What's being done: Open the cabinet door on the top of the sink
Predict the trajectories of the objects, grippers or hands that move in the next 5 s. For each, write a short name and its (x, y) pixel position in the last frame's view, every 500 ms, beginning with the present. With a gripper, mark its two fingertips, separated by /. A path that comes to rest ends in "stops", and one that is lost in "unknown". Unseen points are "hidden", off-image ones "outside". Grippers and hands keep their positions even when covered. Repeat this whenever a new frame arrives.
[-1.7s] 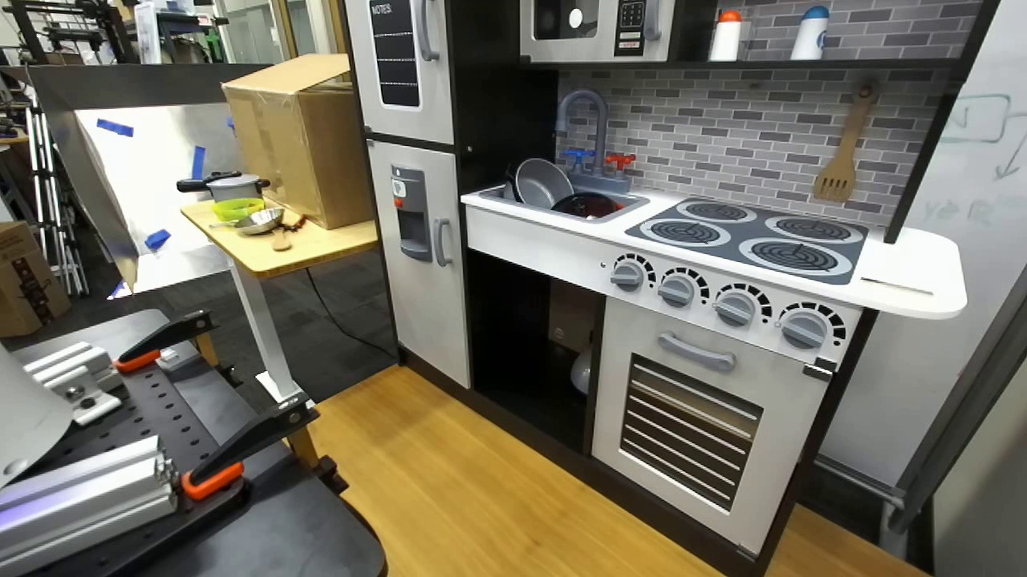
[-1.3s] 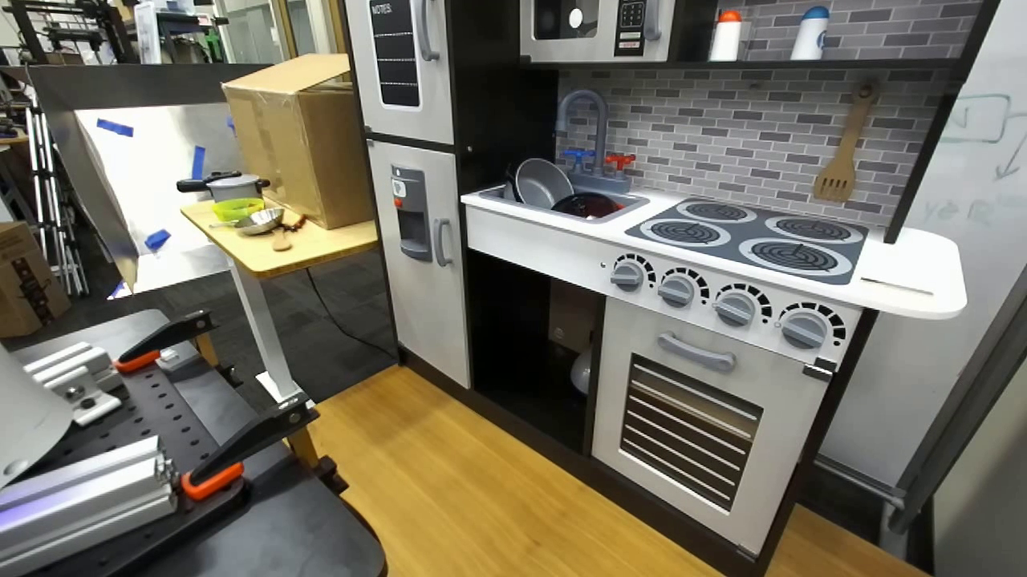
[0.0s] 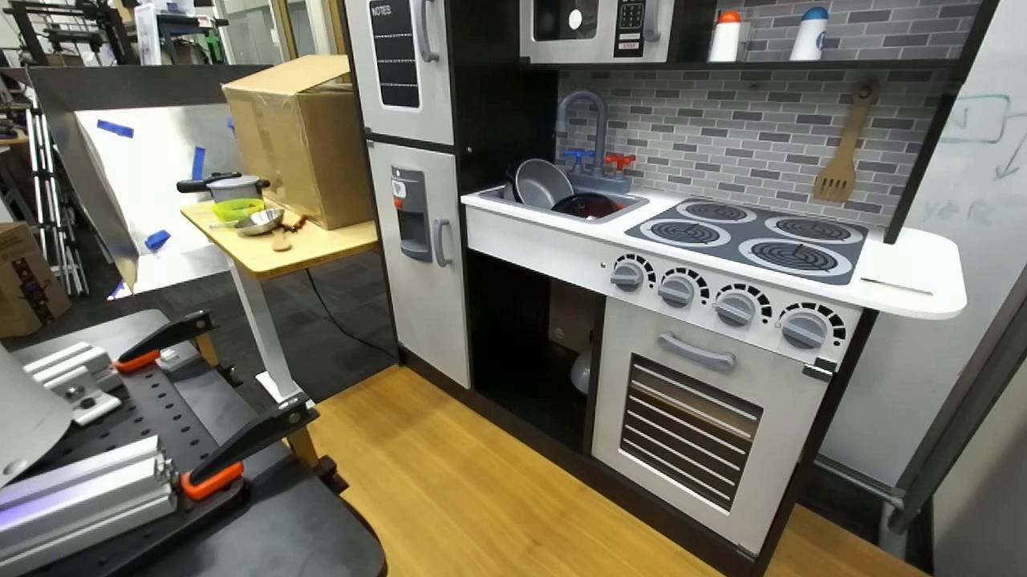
gray toy microwave door: (595, 30) (595, 30) (595, 30) (595, 30) (595, 30) (595, 30) (595, 30) (595, 30) (595, 30) (585, 30) (568, 29)
black robot gripper: outside outside outside outside outside outside (632, 16)/(658, 10) (634, 21)/(657, 11) (634, 22)/(655, 10) (611, 15)/(629, 6) (595, 10)/(611, 3)

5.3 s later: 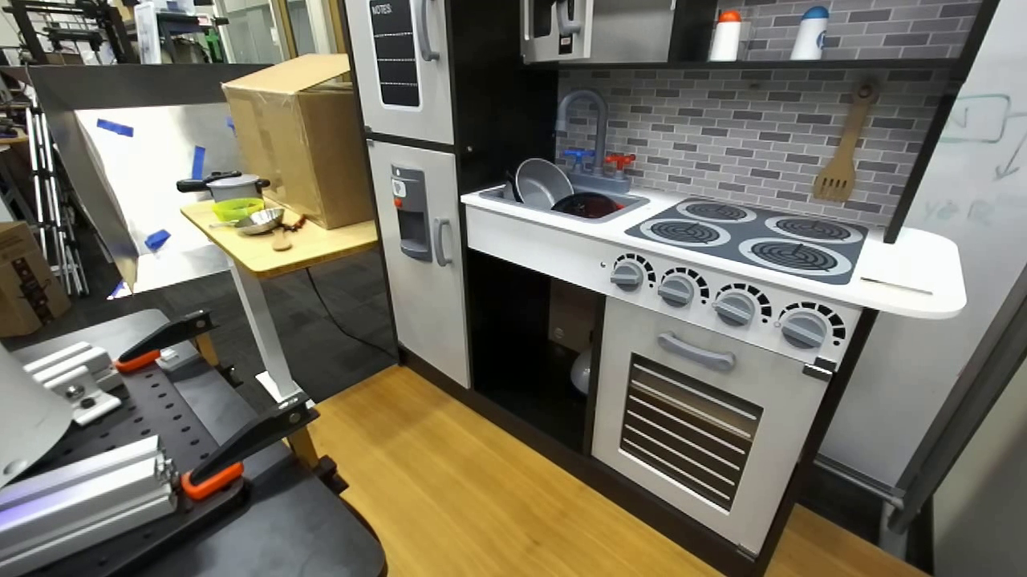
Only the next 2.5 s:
gray toy microwave door: (555, 29) (531, 29) (518, 29) stops

